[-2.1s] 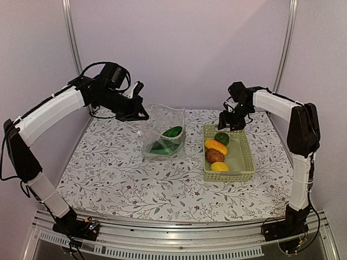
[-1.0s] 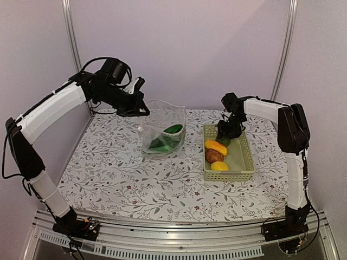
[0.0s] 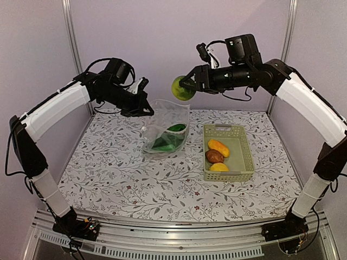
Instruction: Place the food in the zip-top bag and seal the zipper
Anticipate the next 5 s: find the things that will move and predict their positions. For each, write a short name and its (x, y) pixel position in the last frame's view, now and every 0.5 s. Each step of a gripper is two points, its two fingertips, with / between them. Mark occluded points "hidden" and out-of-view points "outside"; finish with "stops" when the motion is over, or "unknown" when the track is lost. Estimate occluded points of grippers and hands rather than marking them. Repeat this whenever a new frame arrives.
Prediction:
clear zip-top bag: (166, 129) (168, 130) (170, 131) (169, 130) (169, 130) (169, 131) (171, 132) (172, 135) (174, 141) stops
round green fruit: (183, 88) (177, 111) (171, 135) (154, 142) (156, 143) (155, 146) (155, 149) (156, 151) stops
leafy green bok choy: (165, 144) (167, 144) (168, 143) (168, 143) (170, 143) (171, 143) (172, 142) (174, 143) (175, 149) stops
robot's left gripper: (153, 114)/(154, 114) (158, 102)/(158, 102) (160, 105)/(160, 105) (160, 106)/(160, 106) (159, 108)/(160, 108) (156, 117)/(160, 117) (151, 115)/(158, 116) (157, 123)/(157, 123) (163, 125)/(163, 125) stops
robot's right gripper: (182, 84)/(191, 86) (167, 94)/(176, 96) (160, 106)/(179, 106) (183, 94)/(203, 93) (188, 114)/(202, 114) (192, 120)/(192, 120) (191, 118)/(191, 118) (190, 118)/(190, 118) (193, 97)/(212, 107) (234, 126)/(245, 128) (222, 140)/(230, 140)

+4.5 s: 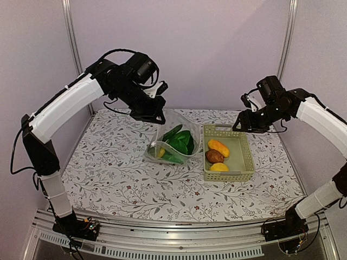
round green fruit: (157, 152) (158, 152) (158, 152) (158, 151) (159, 150) (159, 148) (157, 147) (156, 146) (156, 146) (153, 146) (150, 151)
oblong orange mango: (219, 148) (219, 148) (219, 145) (223, 125) (213, 111) (182, 113) (176, 138) (173, 144) (172, 145) (166, 143) (164, 147)
leafy green bok choy: (176, 147) (176, 147) (176, 148) (176, 147) (177, 146) (176, 145) (174, 144) (173, 145) (172, 146) (170, 147) (170, 152)
robot's left gripper: (164, 123)/(164, 123) (164, 123)/(164, 123) (163, 125)/(163, 125) (163, 124)/(163, 124) (168, 122)/(168, 122) (167, 117)/(167, 117) (166, 115)/(166, 115) (165, 114)/(165, 114) (165, 115)/(166, 114) (157, 116)/(162, 116) (160, 104)/(160, 104)
robot's right gripper: (233, 129)/(244, 131) (221, 140)/(229, 140) (211, 143)/(223, 142) (215, 146)/(224, 146) (207, 85)/(214, 86) (170, 107)/(177, 106) (172, 105)/(182, 102) (170, 145)/(179, 136) (176, 144)/(178, 142) (173, 132)/(173, 132) (169, 123)/(170, 123)

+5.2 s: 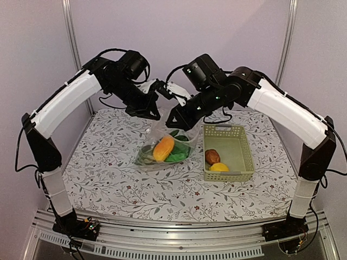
brown potato: (213, 158) (213, 158) (213, 158) (213, 158) (213, 158) (214, 154) (213, 131) (196, 102) (174, 127) (181, 147) (180, 148)
leafy green bok choy: (170, 153) (170, 154) (170, 154) (170, 154) (170, 155) (169, 154) (170, 155) (170, 157) (170, 157) (167, 159) (166, 159)
robot's right gripper: (167, 126)/(168, 125) (171, 123)/(180, 118) (221, 123)/(232, 124) (213, 149)/(226, 150) (207, 157)/(221, 157) (208, 157)/(218, 157) (212, 128)/(222, 129) (185, 93)/(194, 93) (165, 120)/(179, 115) (172, 139)/(182, 131) (173, 156)/(175, 153)

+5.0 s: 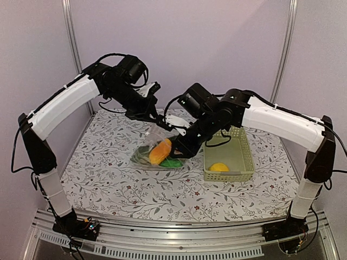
clear zip-top bag: (166, 143) (169, 144) (172, 154) (176, 162) (176, 168) (177, 171) (177, 173) (172, 165) (164, 151) (166, 151) (172, 142)
round green fruit: (145, 153) (146, 149) (150, 161) (155, 164) (156, 166) (156, 168) (156, 169) (151, 164) (143, 162) (143, 159) (150, 159)
oblong orange mango: (160, 152) (160, 147) (163, 158) (165, 163) (167, 168) (169, 171) (170, 172) (166, 164) (159, 156) (158, 157) (164, 152)
brown potato: (180, 148) (180, 147) (185, 157) (187, 167) (187, 174) (188, 179) (189, 181) (186, 166) (178, 149) (178, 156) (182, 143)
green cucumber: (164, 146) (163, 153) (162, 170) (167, 177) (169, 183) (170, 185) (171, 186) (164, 177) (157, 170) (158, 169) (166, 157)
leafy green bok choy: (166, 159) (165, 161) (166, 175) (169, 181) (170, 185) (170, 187) (170, 188) (166, 180) (161, 171) (161, 172) (171, 162)
robot's left gripper: (158, 121)/(158, 121) (156, 116)/(161, 116) (154, 113)/(160, 112) (154, 113)/(163, 113) (167, 133)/(174, 132) (172, 138)/(178, 138) (175, 145)/(177, 146) (169, 133)/(169, 133) (160, 122)/(160, 122) (160, 120)/(160, 120) (157, 112)/(165, 115)
robot's right gripper: (172, 156)/(175, 152) (171, 136)/(171, 136) (168, 136)/(168, 136) (164, 143)/(164, 142) (159, 147)/(160, 146) (162, 153)/(162, 153) (163, 154)/(163, 154) (166, 146)/(170, 137) (195, 113)/(205, 109) (188, 129)/(191, 128) (179, 113)/(179, 113)

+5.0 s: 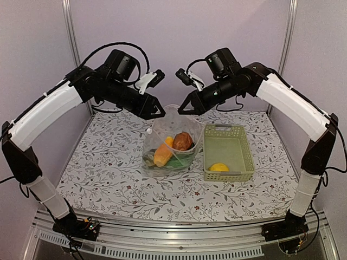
yellow lemon: (219, 169) (219, 169) (219, 169) (219, 169) (221, 168) (224, 161) (222, 141) (195, 112) (176, 154) stops
robot's left gripper: (157, 112)/(165, 115) (166, 116)/(166, 116) (167, 113)/(167, 113) (166, 114)/(166, 114) (166, 116)/(166, 116) (165, 116)/(165, 116) (165, 116)/(165, 116) (167, 118)/(167, 118) (167, 118)/(167, 118) stops
robot's right gripper: (179, 113)/(179, 113) (177, 118)/(178, 117) (197, 116)/(214, 113) (216, 146)/(229, 146) (213, 165)/(230, 163) (216, 171)/(228, 169) (216, 145)/(226, 144) (191, 97)/(200, 97) (173, 116)/(188, 114) (183, 130)/(190, 125) (165, 152)/(169, 143)

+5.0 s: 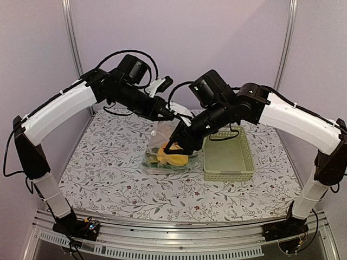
clear zip-top bag: (174, 144) (176, 146) (176, 153) (173, 157) (173, 157) (168, 159) (161, 163) (160, 168) stops
round green fruit: (152, 157) (153, 154) (152, 157) (147, 165) (147, 165) (143, 171) (138, 178) (135, 182) stops
oblong orange mango: (166, 150) (165, 152) (163, 157) (161, 162) (161, 162) (158, 163) (153, 167) (150, 173) stops
brown potato: (184, 143) (187, 148) (186, 158) (184, 158) (185, 157) (177, 154) (169, 154) (170, 161) stops
yellow lemon: (176, 155) (173, 156) (170, 160) (171, 163) (173, 162) (172, 159) (168, 161) (165, 168) stops
green cucumber: (167, 161) (165, 165) (163, 170) (162, 175) (162, 174) (158, 178) (152, 183) (150, 187) stops
leafy green bok choy: (173, 161) (172, 166) (170, 173) (166, 178) (166, 178) (161, 181) (156, 187) (153, 191) stops
robot's left gripper: (170, 118)/(170, 118) (164, 112)/(171, 114) (136, 112)/(142, 119) (154, 131)/(157, 137) (159, 135)/(159, 135) (156, 131)/(156, 131) (150, 132)/(150, 132) (145, 139)/(145, 139) (143, 140)/(143, 140) (144, 138)/(144, 138) (144, 136)/(144, 136)
robot's right gripper: (165, 152)/(170, 143) (160, 140)/(160, 140) (160, 137)/(160, 137) (162, 141)/(162, 141) (166, 141)/(166, 140) (167, 130)/(172, 123) (150, 127)/(154, 114) (140, 139)/(142, 132) (140, 137)/(140, 136) (142, 137)/(142, 136) (148, 134)/(148, 133)

